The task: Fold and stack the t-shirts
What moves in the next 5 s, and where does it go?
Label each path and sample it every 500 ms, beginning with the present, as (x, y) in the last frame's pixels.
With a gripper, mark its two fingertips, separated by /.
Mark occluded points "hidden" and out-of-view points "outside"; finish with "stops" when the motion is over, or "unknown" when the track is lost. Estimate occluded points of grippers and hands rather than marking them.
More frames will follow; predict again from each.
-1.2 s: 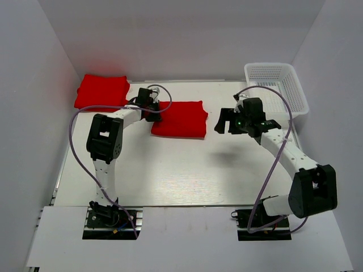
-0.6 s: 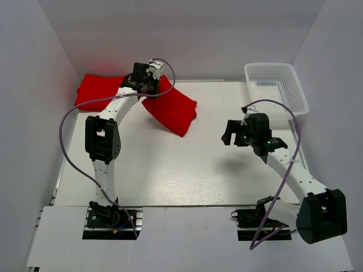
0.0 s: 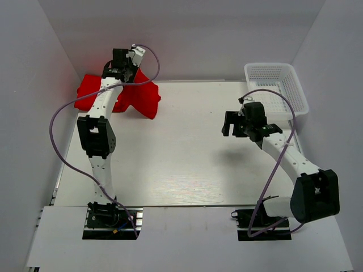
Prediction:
folded red t-shirt: (138, 94) (127, 86) (119, 82) (112, 81) (109, 83) (108, 87) (106, 89) stops
robot's left gripper: (131, 77)/(131, 77) (120, 67)/(120, 67) (112, 63)/(112, 63) (102, 64)/(102, 64) (94, 66)/(94, 66) (87, 79)/(87, 79) (71, 80)/(88, 83) (79, 82)/(96, 83) (86, 76)/(102, 76) (90, 91)/(104, 89) (86, 86)/(101, 83)
robot's right gripper: (223, 130)/(240, 131) (218, 127)/(235, 127) (216, 124)/(232, 124) (214, 122)/(230, 122) (213, 121)/(228, 122) (211, 120)/(227, 121) (209, 120)/(225, 121) (207, 119)/(223, 120) (207, 123)/(223, 123) (206, 124)/(222, 125) (208, 121)/(223, 122)

